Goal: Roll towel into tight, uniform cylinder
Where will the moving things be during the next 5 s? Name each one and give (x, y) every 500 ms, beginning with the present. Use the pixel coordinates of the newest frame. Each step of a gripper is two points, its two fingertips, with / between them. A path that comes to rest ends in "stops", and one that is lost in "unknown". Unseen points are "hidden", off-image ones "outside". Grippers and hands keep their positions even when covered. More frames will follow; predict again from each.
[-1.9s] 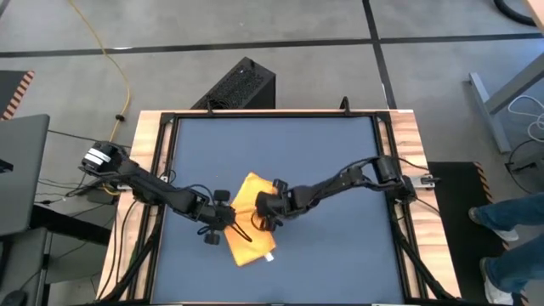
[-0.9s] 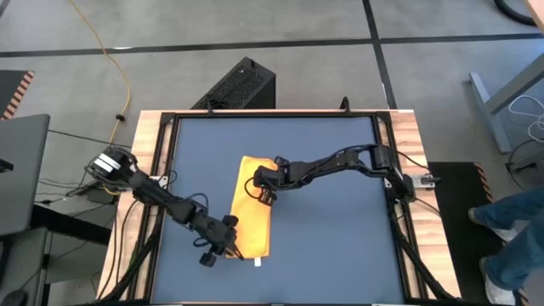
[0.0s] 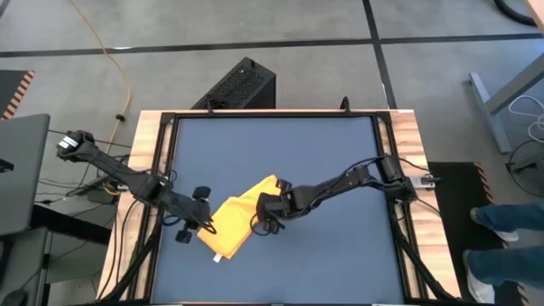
robot's left gripper: (214, 223)/(212, 227) (233, 240)/(232, 244) (231, 248)/(230, 252) (219, 252)/(217, 256) (209, 245)/(209, 246) (207, 238)/(207, 238) (210, 234)/(209, 239) (225, 238)/(222, 245) stops
robot's right gripper: (268, 205)/(268, 203) (272, 194)/(272, 193) (279, 190)/(280, 187) (274, 186)/(275, 182) (284, 212)/(285, 208) (285, 222)/(286, 218) (294, 239)/(293, 234) (288, 244)/(286, 238) (288, 245)/(285, 234) (289, 243)/(287, 237) (288, 240)/(288, 239)

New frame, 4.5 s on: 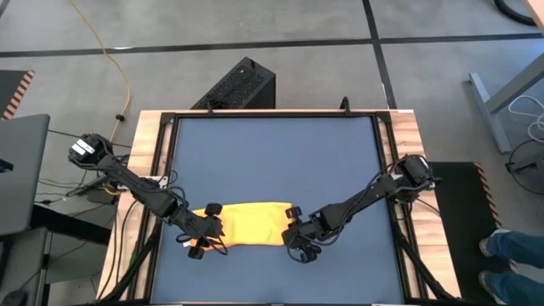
robot's right gripper: (289, 243)/(287, 237) (288, 240)/(288, 239) (287, 220)/(287, 220) (287, 211)/(287, 211) (293, 224)/(293, 223) (298, 228)/(298, 227) (301, 227)/(300, 224) (304, 230)/(302, 225) (306, 237)/(306, 231) (293, 221)/(294, 216) (288, 206)/(289, 203)

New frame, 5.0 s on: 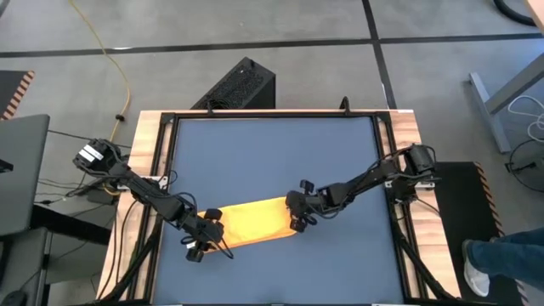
robot's left gripper: (219, 242)/(216, 249) (218, 242)/(215, 248) (221, 242)/(218, 249) (219, 240)/(216, 247) (219, 240)/(216, 247) (218, 239)/(215, 246) (215, 238)/(213, 245) (213, 236)/(211, 243) (212, 238)/(209, 245) (207, 242)/(205, 248) (203, 244)/(201, 251)
robot's right gripper: (288, 206)/(289, 203) (290, 200)/(291, 197) (284, 218)/(285, 214) (289, 229)/(290, 225) (289, 234)/(289, 230) (292, 237)/(292, 233) (295, 236)/(295, 232) stops

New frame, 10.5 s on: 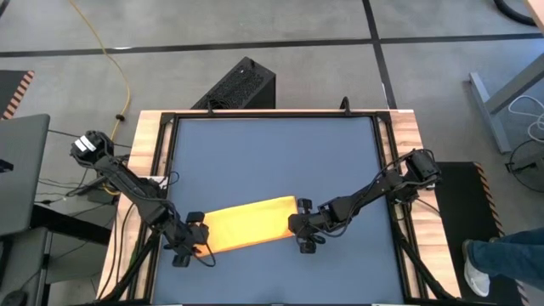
yellow-orange towel: (246, 225) (246, 226) (246, 227) (246, 226) (247, 226) (250, 224) (250, 222) (250, 222) (250, 222) (254, 210) (258, 205)
robot's left gripper: (204, 245)/(202, 253) (204, 245)/(202, 253) (203, 247)/(202, 254) (199, 241)/(198, 249) (200, 234)/(199, 242) (203, 221)/(203, 228) (197, 204)/(196, 212) (194, 203)/(194, 210) (202, 194)/(203, 201) (217, 182)/(219, 189) (219, 185)/(221, 193)
robot's right gripper: (292, 232)/(291, 228) (293, 235)/(292, 231) (291, 237)/(290, 233) (288, 211)/(288, 208) (291, 205)/(291, 202) (301, 225)/(302, 222) (291, 231)/(291, 227) (241, 203)/(241, 200) (228, 197)/(228, 193) (249, 179)/(250, 176) (279, 169)/(279, 168)

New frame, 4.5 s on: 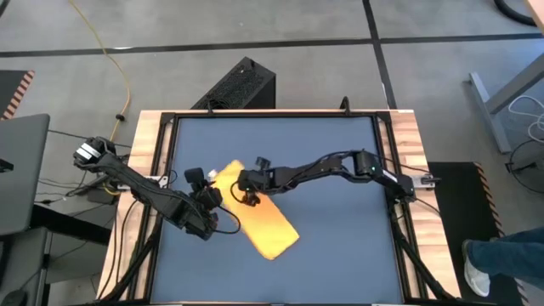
robot's left gripper: (217, 182)/(219, 189) (219, 185)/(221, 193) (252, 216)/(251, 224) (255, 212)/(255, 220) (249, 218)/(248, 225) (249, 227)/(247, 235) (250, 244)/(246, 252) (259, 253)/(254, 260) (263, 250)/(259, 258) (265, 253)/(262, 259) (264, 254)/(264, 254)
robot's right gripper: (249, 179)/(250, 176) (279, 169)/(279, 168) (287, 213)/(287, 212) (293, 233)/(293, 232) (294, 241)/(294, 240) (295, 241)/(294, 241) (293, 243)/(292, 241) (291, 243)/(291, 241) (289, 244)/(289, 241) (295, 255)/(295, 253) (297, 258)/(297, 256)

